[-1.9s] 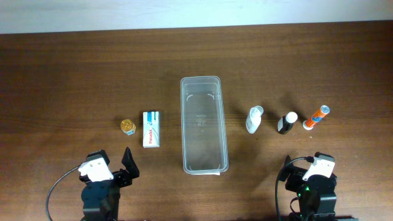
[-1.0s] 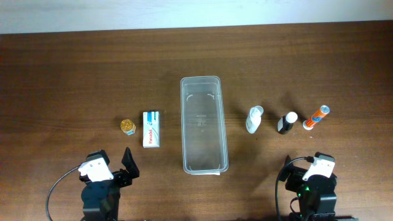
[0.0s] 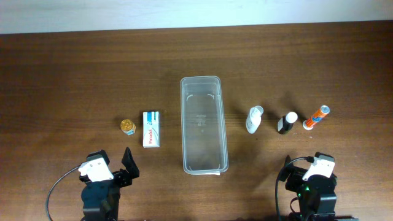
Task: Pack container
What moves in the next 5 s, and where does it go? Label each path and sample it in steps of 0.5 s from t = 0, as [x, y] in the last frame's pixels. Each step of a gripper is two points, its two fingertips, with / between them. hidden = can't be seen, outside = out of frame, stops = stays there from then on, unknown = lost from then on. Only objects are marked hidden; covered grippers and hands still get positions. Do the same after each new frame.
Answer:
white bottle with clear cap: [254, 120] [254, 120] [254, 120] [254, 120] [254, 120] [254, 120] [254, 120] [255, 120] [238, 102] [212, 96] [198, 100]
robot's right gripper: [288, 158]/[318, 166] [288, 149]/[318, 157] [278, 138]/[308, 136] [273, 115]/[304, 118] [245, 116]/[272, 115] [249, 112]/[263, 112] [250, 111]/[261, 111] [255, 113]/[257, 113] [252, 95]/[255, 94] [210, 95]/[213, 94] [197, 96]/[199, 95]

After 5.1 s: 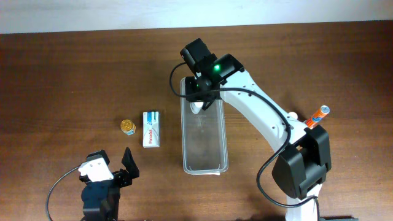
dark bottle with white cap: [287, 123] [287, 123] [287, 123] [287, 123] [287, 123] [287, 123] [287, 123] [287, 123] [287, 123] [285, 117] [257, 99]
robot's right gripper: [196, 95]/[198, 94] [194, 91]/[196, 92] [193, 94]/[196, 94] [188, 94]/[201, 94] [217, 88]/[243, 87] [273, 97]/[298, 103] [278, 117]/[297, 122] [279, 116]/[295, 120] [284, 117]/[292, 119] [286, 120]/[290, 121] [250, 94]/[254, 94]

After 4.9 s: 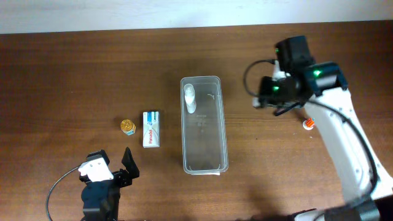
dark bottle with white cap: [265, 99] [229, 100] [206, 103] [206, 106] stops
robot's right gripper: [264, 97]/[268, 98] [208, 100]/[212, 100] [206, 99]/[209, 99] [202, 97]/[211, 98] [210, 94]/[225, 95] [284, 81]/[310, 88] [311, 98]/[332, 108] [315, 106]/[336, 114] [316, 110]/[334, 117] [320, 109]/[334, 116] [322, 110]/[329, 113]

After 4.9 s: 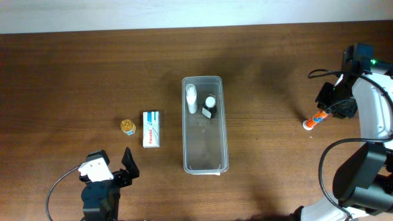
orange tablet tube: [318, 118] [318, 118] [307, 107] [285, 101] [240, 106] [202, 110] [193, 109] [191, 112] [190, 114] [203, 124] [206, 135]
robot's right gripper: [322, 110]/[330, 114] [323, 111]/[325, 112] [323, 107]/[325, 108] [285, 87]/[287, 87] [223, 104]/[226, 103] [200, 104]/[203, 103] [192, 103]/[194, 102] [190, 104]/[194, 103] [187, 108]/[202, 103] [210, 85]/[243, 78] [208, 90]/[240, 83]

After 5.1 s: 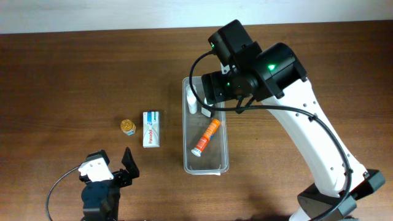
small jar with gold lid: [128, 127] [128, 127] [128, 127] [128, 127] [128, 127] hidden hidden hidden [147, 101] [163, 108] [179, 116]
robot's left gripper: [99, 158]/[127, 149] [99, 158]/[128, 149] [99, 153]/[128, 145] [89, 135]/[122, 125] [100, 119]/[131, 114] [117, 127]/[139, 126] [123, 126]/[136, 126] [123, 126]/[132, 127] [137, 96]/[148, 97] [188, 109]/[199, 113] [192, 113]/[202, 117]
robot's right gripper: [209, 91]/[241, 84] [263, 71]/[297, 82] [303, 66]/[332, 88] stops

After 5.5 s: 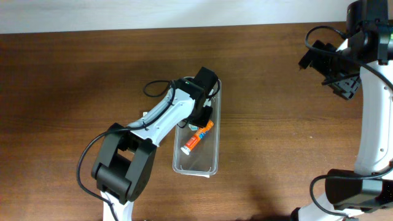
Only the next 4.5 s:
white Panadol box: [151, 129] [151, 129] [151, 129] [151, 129] [148, 127] [145, 125] [174, 143] [201, 159] stops
robot's left gripper: [192, 119]/[201, 122] [188, 118]/[204, 123] [170, 110]/[192, 117] [125, 122]/[149, 119] [141, 131]/[162, 130] [141, 135]/[155, 135] [159, 123]/[174, 126] [195, 135]/[211, 140] [196, 139]/[211, 144] [186, 144]/[203, 150]

